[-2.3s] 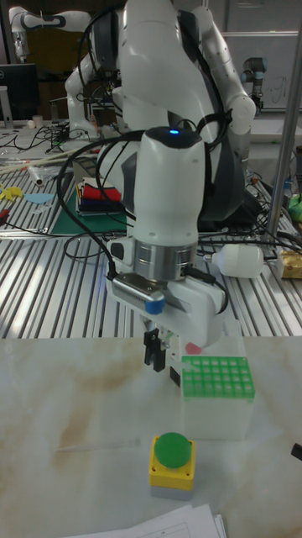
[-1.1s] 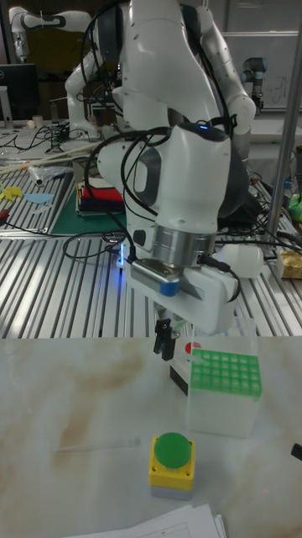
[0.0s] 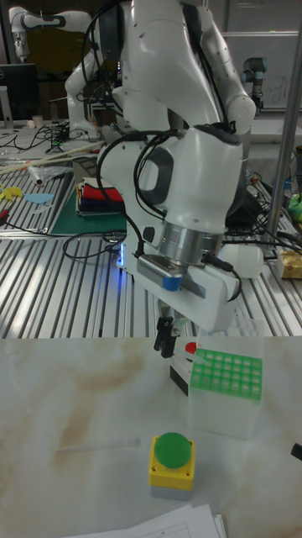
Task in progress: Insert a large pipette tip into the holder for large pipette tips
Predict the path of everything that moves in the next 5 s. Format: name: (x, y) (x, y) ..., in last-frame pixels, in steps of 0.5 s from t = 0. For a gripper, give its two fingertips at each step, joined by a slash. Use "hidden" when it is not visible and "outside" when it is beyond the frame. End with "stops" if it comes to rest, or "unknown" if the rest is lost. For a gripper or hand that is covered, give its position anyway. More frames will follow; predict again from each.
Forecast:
clear large pipette tip: (186, 355) (186, 354) (187, 352) (187, 350) (189, 347) (190, 344) (191, 342) (190, 344) (186, 351) (183, 353) (179, 354)
robot gripper: (158, 348)/(167, 356) (158, 346)/(166, 353) (157, 343)/(165, 350) (157, 340)/(164, 348) (158, 338)/(165, 346) (159, 336)/(166, 344) (160, 336)/(167, 343) (159, 338)/(167, 346) (155, 344)/(163, 352) (152, 347)/(160, 355) (148, 349)/(156, 357)

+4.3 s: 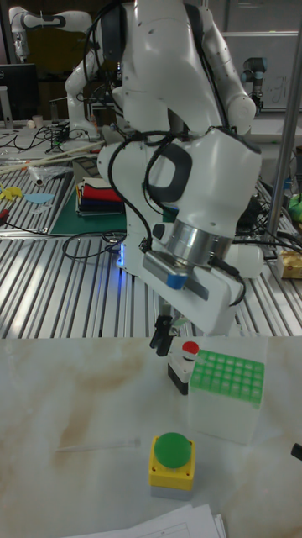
clear large pipette tip: (184, 353) (180, 354) (177, 355) (173, 350) (165, 357) (157, 365) (148, 374) (148, 372) (149, 370) (150, 365) (150, 358)
robot gripper: (154, 346)/(162, 354) (150, 348)/(158, 356) (146, 349)/(155, 357) (141, 349)/(150, 357) (133, 357)/(142, 365) (124, 366)/(133, 374) (116, 375)/(124, 383) (116, 375)/(125, 382) (116, 374)/(125, 382) (119, 374)/(129, 381) (120, 368)/(130, 375)

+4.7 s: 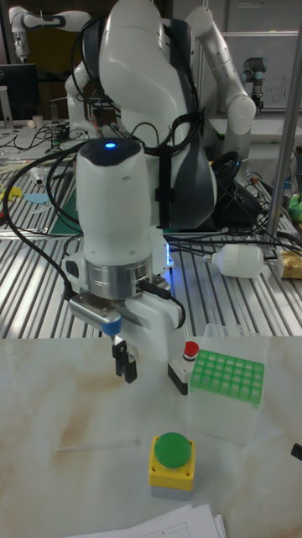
clear large pipette tip: (151, 363) (150, 354) (149, 344) (148, 335) (166, 321) (177, 313) (184, 312) (187, 314) (189, 318) (191, 325) (192, 330)
robot gripper: (120, 374)/(131, 381) (119, 364)/(129, 371) (118, 355)/(128, 362) (117, 345)/(127, 352) (132, 322)/(142, 330) (143, 307)/(152, 315) (149, 300)/(158, 308) (152, 298)/(161, 306) (156, 300)/(164, 308) (159, 306)/(167, 314) (161, 310)/(169, 318)

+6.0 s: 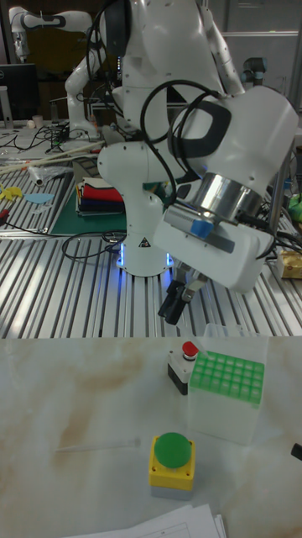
clear large pipette tip: (191, 337) (192, 340) (193, 344) (193, 346) (193, 348) (194, 349) (195, 351) (196, 352) (197, 355) (198, 361) (200, 367)
robot gripper: (162, 315)/(171, 322) (163, 318)/(173, 325) (164, 320)/(174, 328) (165, 322)/(175, 330) (167, 324)/(176, 332) (168, 326)/(177, 333) (170, 327)/(179, 335) (172, 329)/(181, 337) (173, 330)/(183, 339) (171, 329)/(186, 341) (169, 328)/(189, 344)

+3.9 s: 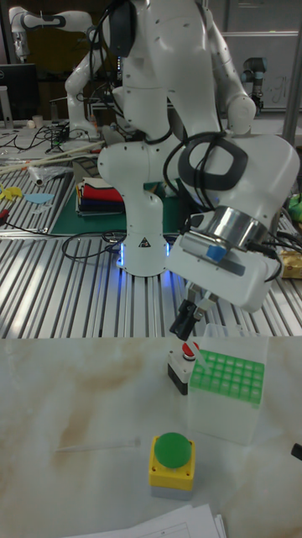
clear large pipette tip: (196, 354) (198, 360) (200, 366) (202, 372) (204, 378) (205, 385) stops
robot gripper: (174, 330)/(183, 338) (172, 329)/(185, 341) (170, 328)/(188, 343) (168, 327)/(191, 346) (166, 326)/(194, 348) (164, 325)/(197, 351) (165, 322)/(195, 345) (167, 319)/(192, 338) (169, 316)/(189, 330) (172, 313)/(187, 323) (174, 310)/(184, 315)

